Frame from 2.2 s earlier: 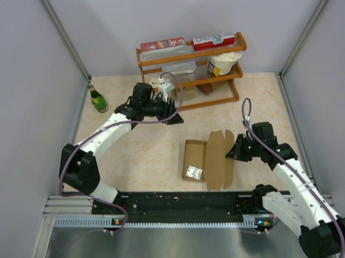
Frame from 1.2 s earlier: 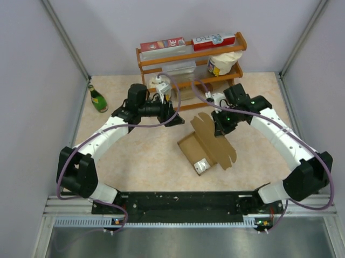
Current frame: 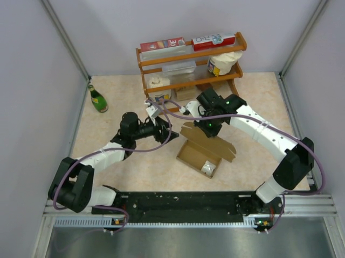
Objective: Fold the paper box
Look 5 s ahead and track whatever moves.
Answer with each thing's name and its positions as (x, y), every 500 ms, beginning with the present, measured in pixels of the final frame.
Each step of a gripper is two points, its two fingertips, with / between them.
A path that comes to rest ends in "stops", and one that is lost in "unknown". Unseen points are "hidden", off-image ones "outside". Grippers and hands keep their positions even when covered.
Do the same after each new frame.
small clear plastic packet: (208, 168) (208, 168) (208, 168) (208, 168) (211, 169) (211, 170) (209, 170) (212, 167) (212, 163) stops
robot's left gripper: (172, 125)/(179, 134) (176, 123)/(180, 132) (181, 120)/(185, 131) (186, 123)/(189, 129) (187, 129)/(188, 132) (190, 133)/(191, 136) (188, 133)/(188, 135) (188, 134)/(188, 134) (186, 132)/(186, 132) stops
robot's right gripper: (208, 136)/(208, 136) (209, 136)/(209, 136) (207, 137)/(207, 137) (208, 138)/(208, 138) (209, 139)/(209, 139) (208, 140)/(209, 140) (208, 139)/(208, 139) (206, 138)/(210, 132) (226, 137)/(238, 133) (222, 143)/(235, 139) (220, 141)/(233, 138)

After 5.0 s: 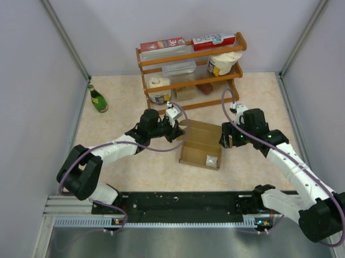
brown cardboard box: (203, 144) (203, 144) (203, 145) (202, 145) (202, 145) (201, 145) (200, 145) (200, 144) (200, 143) (198, 138) (198, 134)
small clear plastic packet: (211, 161) (212, 162) (212, 163) (211, 163) (211, 163) (209, 164) (207, 164) (207, 163) (209, 161) (207, 155) (207, 149)
robot's left gripper: (184, 132)/(184, 132) (183, 133)/(183, 133) (183, 134)/(183, 134) (183, 133)/(183, 133) (183, 133)/(183, 133) (182, 133)/(182, 133) (181, 132)/(181, 132) (181, 132)/(181, 132) (181, 132)/(181, 132) (179, 128)/(179, 128) (179, 123)/(179, 123)
robot's right gripper: (220, 142)/(233, 138) (221, 143)/(232, 140) (221, 144)/(229, 142) (225, 141)/(238, 138) (222, 139)/(231, 137) (223, 139)/(228, 138) (221, 145)/(227, 144) (221, 145)/(225, 145) (222, 142)/(223, 142) (218, 136)/(218, 136) (217, 128)/(218, 128)

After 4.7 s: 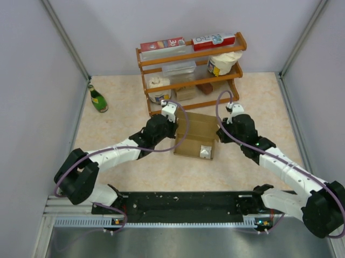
brown cardboard box: (196, 134) (199, 133) (200, 136) (202, 139) (205, 139) (205, 139) (204, 136) (205, 138) (205, 142) (203, 146) (200, 149)
small clear plastic packet: (205, 152) (208, 147) (210, 148) (212, 150) (215, 151) (215, 148) (213, 147) (215, 149) hidden hidden (205, 156)
robot's left gripper: (178, 125)/(178, 125) (180, 125)/(180, 125) (180, 129)/(180, 129) (182, 131)/(183, 131) (186, 132)/(186, 132) (186, 132)/(186, 132) (186, 126)/(186, 126) (187, 129)/(188, 129) (187, 136)/(188, 136) (187, 137)/(193, 138) (188, 148)/(194, 150)
robot's right gripper: (217, 132)/(217, 132) (217, 128)/(217, 128) (217, 129)/(217, 129) (219, 132)/(219, 132) (221, 133)/(221, 133) (222, 134)/(222, 134) (221, 132)/(221, 132) (222, 134)/(222, 134) (221, 139)/(222, 139) (222, 140)/(222, 140) (218, 144)/(218, 144)

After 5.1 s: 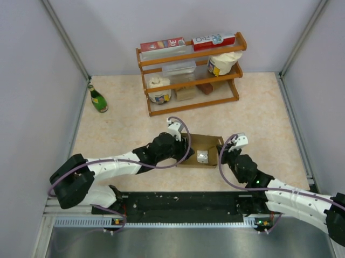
brown cardboard box: (199, 150) (201, 150) (203, 149) (203, 149) (204, 149) (205, 150) (206, 150) (205, 151) (206, 154) (207, 155) (207, 157)
small clear plastic packet: (203, 157) (204, 157) (206, 157) (207, 157) (209, 157) (210, 158) (211, 158) (212, 157) (214, 157) (214, 158) (204, 158)
robot's left gripper: (188, 149)/(194, 151) (193, 155)/(197, 157) (201, 147)/(205, 152) (184, 140)/(194, 149) (178, 136)/(189, 145) (186, 140)/(189, 143) (186, 142)/(188, 143) (186, 144)/(188, 145) (186, 147)/(187, 148) stops
robot's right gripper: (217, 145)/(218, 145) (218, 146)/(218, 146) (223, 143)/(223, 143) (223, 144)/(223, 144) (223, 144)/(223, 144) (224, 144)/(224, 144) (224, 144)/(224, 144) (223, 145)/(223, 145) (219, 150)/(224, 149) (219, 149)/(228, 147) (219, 152)/(229, 149)

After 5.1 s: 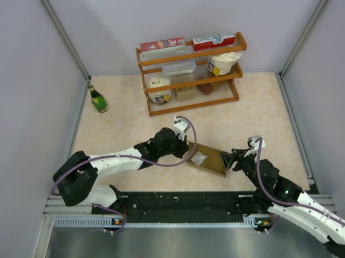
brown cardboard box: (207, 159) (207, 159) (205, 163) (203, 164) (202, 164) (200, 167) (199, 168) stops
robot's left gripper: (189, 148)/(189, 148) (189, 148)/(189, 148) (189, 148)/(189, 148) (188, 150)/(188, 150) (180, 151)/(185, 154) (167, 153)/(172, 155) (163, 146)/(169, 147) (188, 122)/(192, 124) (191, 134)/(191, 134) (191, 145)/(191, 145) (185, 153)/(185, 153)
robot's right gripper: (221, 152)/(231, 149) (225, 153)/(235, 149) (220, 149)/(227, 145) (210, 149)/(212, 148) (202, 156)/(204, 156) (199, 160)/(201, 159) (198, 162)/(202, 160) (218, 152)/(220, 152) (230, 183)/(230, 183) (219, 182)/(219, 182) (219, 176)/(219, 176)

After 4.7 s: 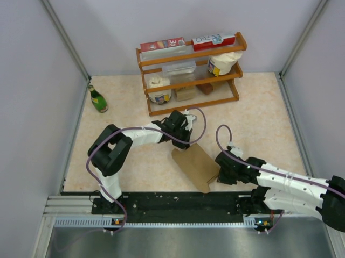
brown cardboard box: (197, 167) (196, 167) (196, 162) (196, 157) (196, 155) (196, 155) (197, 156) (198, 155) stops
robot's left gripper: (189, 149)/(189, 149) (185, 153)/(185, 153) (179, 146)/(179, 146) (167, 138)/(168, 138) (172, 142)/(179, 143) (175, 148)/(180, 150) (179, 151)/(181, 152) (179, 152)/(180, 152) (175, 152)/(177, 153) (167, 148)/(174, 150) (165, 157)/(173, 159)
robot's right gripper: (218, 180)/(218, 180) (221, 173)/(221, 173) (219, 157)/(219, 157) (225, 145)/(228, 145) (210, 148)/(222, 150) (210, 158)/(219, 159) (212, 158)/(218, 159) (213, 157)/(218, 157) (210, 148)/(218, 147) (214, 150)/(226, 149) (214, 153)/(227, 153)

